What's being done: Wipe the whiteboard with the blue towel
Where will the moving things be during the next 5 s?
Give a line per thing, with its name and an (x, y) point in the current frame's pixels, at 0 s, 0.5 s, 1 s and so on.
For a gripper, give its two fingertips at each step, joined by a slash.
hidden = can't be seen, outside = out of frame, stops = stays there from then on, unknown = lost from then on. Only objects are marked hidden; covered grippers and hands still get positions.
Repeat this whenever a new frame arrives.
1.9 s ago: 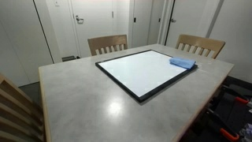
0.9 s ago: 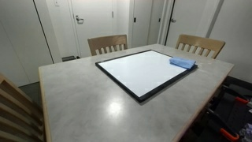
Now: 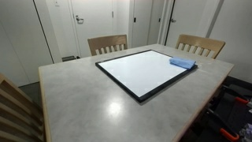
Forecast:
gripper: outside (178, 1)/outside (180, 6)/(179, 4) (181, 7)/(182, 7) (190, 14)/(190, 14) (197, 24)/(198, 23) (197, 27)/(198, 25) (199, 36)/(198, 36) (195, 45)/(196, 44) (195, 49)/(198, 47) (195, 53)/(199, 51)

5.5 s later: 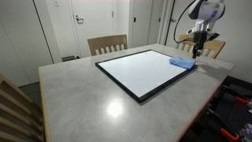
blue towel: (183, 63) (183, 63) (183, 63) (183, 63) (183, 63) (181, 64) (179, 64) (179, 64) (180, 64) (180, 63) (180, 58)
gripper: (194, 58)/(198, 57) (190, 59)/(193, 57) (188, 60)/(191, 57) (189, 58)/(191, 55) (189, 60)/(191, 56) (187, 62)/(190, 58) (184, 62)/(187, 58) (185, 62)/(187, 59) (186, 61)/(186, 61) (186, 60)/(186, 60) (186, 52)/(186, 52)

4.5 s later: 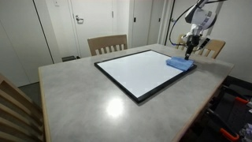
blue towel: (180, 64) (180, 59) (182, 52) (187, 53) (187, 55) (182, 58) (181, 59) (179, 61) (177, 62) (175, 63) (174, 64)
gripper: (186, 60)/(186, 60) (186, 53)/(186, 53) (187, 43)/(187, 43) (196, 40)/(196, 40) (188, 49)/(188, 49) (182, 54)/(182, 54) (181, 56)/(181, 56) (179, 58)/(179, 58) (176, 60)/(176, 60) (175, 61)/(175, 61) (172, 62)/(172, 62)

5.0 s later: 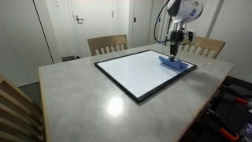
blue towel: (174, 64) (173, 65) (169, 67) (165, 69) (161, 71) (157, 73) (153, 74) (150, 75) (148, 78) (144, 80) (140, 80)
gripper: (172, 62)/(172, 62) (171, 64)/(171, 64) (166, 69)/(166, 69) (161, 73)/(161, 73) (158, 75)/(158, 75) (153, 77)/(153, 77) (149, 78)/(149, 78) (146, 79)/(146, 79) (143, 82)/(143, 82) (141, 85)/(140, 85) (137, 85)/(136, 85)

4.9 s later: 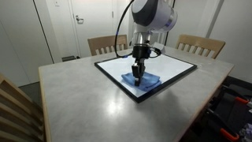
blue towel: (141, 81) (134, 78) (116, 73) (106, 54) (111, 47) (115, 55) (110, 55) (106, 54) (112, 62) (118, 69) (122, 72)
gripper: (137, 86)/(137, 86) (130, 79)/(130, 79) (115, 70)/(115, 70) (102, 35)/(101, 35) (116, 33)/(116, 33) (115, 47)/(115, 47) (109, 43)/(109, 43) (108, 41)/(108, 41) (118, 51)/(118, 51) (125, 62)/(125, 62) (129, 65)/(129, 65)

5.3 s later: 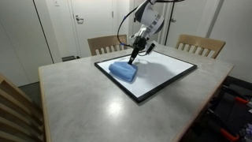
blue towel: (123, 71) (125, 69) (130, 69) (133, 69) (138, 68) (143, 67) (151, 65) (156, 62) (161, 60) (164, 58) (167, 58)
gripper: (130, 65)/(130, 65) (132, 67)/(132, 66) (136, 67)/(136, 67) (140, 66)/(140, 66) (144, 66)/(143, 66) (150, 65)/(150, 65) (158, 62)/(158, 63) (163, 61)/(163, 61) (167, 58)/(167, 58) (171, 55)/(170, 55) (174, 55)/(174, 55)

